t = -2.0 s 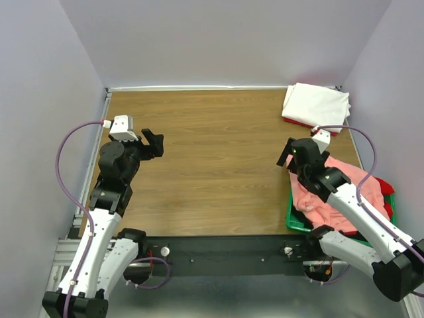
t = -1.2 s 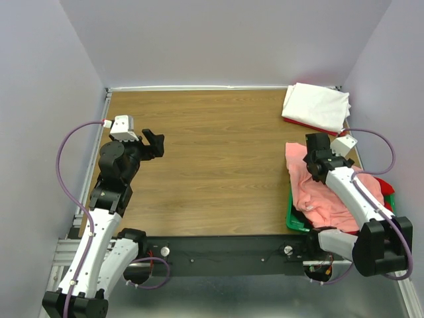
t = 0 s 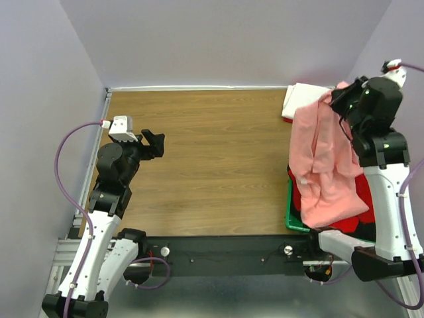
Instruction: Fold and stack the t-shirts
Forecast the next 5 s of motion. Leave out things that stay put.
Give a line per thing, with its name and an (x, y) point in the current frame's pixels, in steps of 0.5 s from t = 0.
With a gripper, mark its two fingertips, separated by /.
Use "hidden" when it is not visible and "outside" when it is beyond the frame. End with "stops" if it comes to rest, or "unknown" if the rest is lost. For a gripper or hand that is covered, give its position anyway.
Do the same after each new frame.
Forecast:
pink t-shirt: (326, 159) (258, 135) (200, 117) (209, 143) (209, 143) (208, 142) (200, 157) (197, 167) (195, 166) (196, 165) (203, 149)
robot's left gripper: (143, 135)/(163, 134) (143, 135)/(163, 134) (142, 135)/(162, 134) (143, 136)/(161, 134) (174, 164)/(189, 162) (178, 168)/(193, 166) (175, 164)/(190, 161) (180, 156)/(195, 156) (204, 168)/(220, 171) (208, 172)/(208, 172) (175, 113)/(175, 113)
robot's right gripper: (335, 91)/(335, 91) (256, 36)/(256, 36) (224, 51)/(224, 51) (242, 113)/(262, 115) (233, 133)/(251, 134) (224, 146)/(235, 146) (189, 184)/(201, 181) (222, 158)/(240, 158) (238, 177)/(254, 178) (243, 177)/(247, 177) (259, 133)/(259, 133)

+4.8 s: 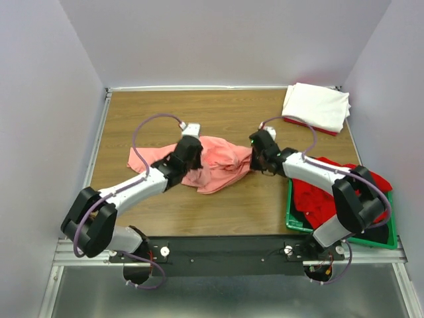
pink t-shirt: (197, 163) (211, 129) (210, 151) (209, 160) (209, 160) (209, 160) (211, 158) (200, 137) (192, 140) (194, 156) (193, 157)
robot's left gripper: (198, 155)/(198, 155) (144, 91)/(144, 91) (145, 137)/(145, 137) (134, 147)/(153, 137) (134, 158)/(148, 146) (138, 168)/(150, 156) (146, 163)/(146, 163) (115, 61)/(115, 61) (116, 88)/(116, 88) (134, 117)/(134, 117) (134, 118)/(134, 118)
robot's right gripper: (253, 164)/(253, 164) (275, 110)/(275, 110) (268, 164)/(268, 164) (269, 175)/(269, 175) (268, 173)/(268, 173) (268, 172)/(268, 172) (266, 172)/(266, 172) (273, 125)/(273, 125) (272, 141)/(289, 144) (245, 175)/(258, 175) (229, 194)/(240, 192)

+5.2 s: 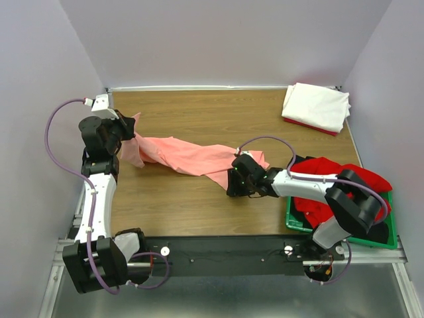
pink t-shirt: (193, 157) (190, 155) (194, 108) (200, 110) (205, 134) (210, 160) (198, 154) (184, 139) (184, 139) (191, 139) (204, 140)
robot's left gripper: (134, 118)/(134, 118) (133, 116)/(133, 116) (124, 38)/(124, 38) (139, 77)/(139, 77) (76, 75)/(76, 75) (87, 39)/(87, 39) (140, 94)/(154, 93) (142, 99)/(159, 96) (137, 133)/(155, 127) (136, 144)/(153, 136) (145, 146)/(162, 140)
robot's right gripper: (227, 192)/(238, 191) (235, 179)/(235, 179) (270, 70)/(270, 70) (293, 80)/(293, 80) (336, 79)/(336, 79) (337, 63)/(337, 63) (266, 109)/(281, 112) (253, 118)/(271, 120) (225, 149)/(242, 147) (231, 148)/(248, 148) (254, 142)/(272, 146)

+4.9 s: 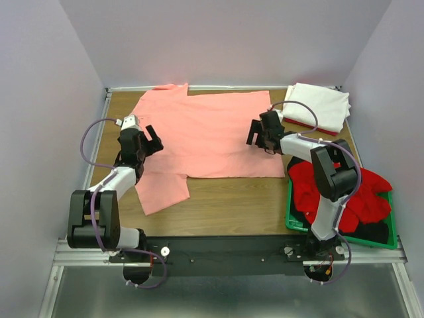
robot's left gripper: (141, 145)/(159, 139) (162, 150)/(180, 146) (173, 159)/(190, 156) (176, 154)/(194, 151) (172, 145)/(189, 141) (167, 141)/(183, 137) (170, 158)/(188, 155) (173, 152)/(191, 148) (169, 146)/(188, 142) (154, 169)/(171, 161) (152, 175)/(167, 167)
robot's right gripper: (250, 142)/(268, 146) (263, 152)/(283, 157) (254, 159)/(273, 162) (246, 155)/(264, 158) (239, 146)/(256, 150) (237, 147)/(255, 150) (228, 157)/(245, 157) (226, 154)/(244, 155) (231, 150)/(250, 150) (251, 158)/(271, 161) (253, 158)/(273, 161)

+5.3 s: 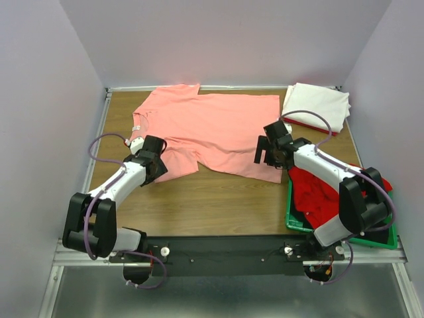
pink t-shirt: (204, 132) (204, 132) (205, 132) (206, 134) (209, 139) (212, 139) (212, 136) (212, 132) stops
robot's left gripper: (146, 180)/(160, 173) (152, 181)/(158, 178) (153, 176)/(153, 176) (147, 174)/(147, 174) (142, 167)/(142, 167) (141, 158)/(141, 158) (151, 127)/(151, 127) (157, 114)/(157, 114) (159, 113)/(159, 113) (157, 113)/(157, 113) (159, 105)/(161, 104)
robot's right gripper: (258, 162)/(278, 165) (266, 173)/(286, 178) (269, 177)/(286, 182) (273, 177)/(279, 179) (282, 188)/(282, 188) (284, 189)/(284, 189) (283, 169)/(283, 169) (282, 158)/(282, 158) (283, 152)/(283, 152) (284, 150)/(284, 150) (279, 143)/(287, 145)

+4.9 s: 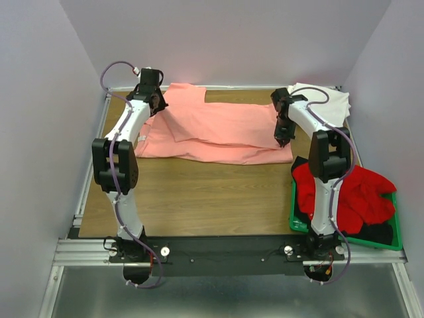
pink t-shirt: (212, 129) (212, 129) (212, 129) (211, 130) (207, 135) (201, 142) stops
robot's left gripper: (159, 108)/(159, 108) (153, 110)/(168, 104) (161, 142)/(176, 137) (154, 146)/(168, 139) (144, 147)/(157, 139) (131, 150)/(146, 143) (155, 141)/(165, 138) (155, 150)/(163, 148) (158, 151)/(162, 150) (161, 149)/(161, 149) (171, 136)/(171, 136)
robot's right gripper: (283, 146)/(284, 146) (275, 136)/(291, 139) (263, 145)/(278, 148) (263, 156)/(278, 160) (255, 169)/(270, 172) (249, 180)/(266, 183) (249, 171)/(266, 174) stops

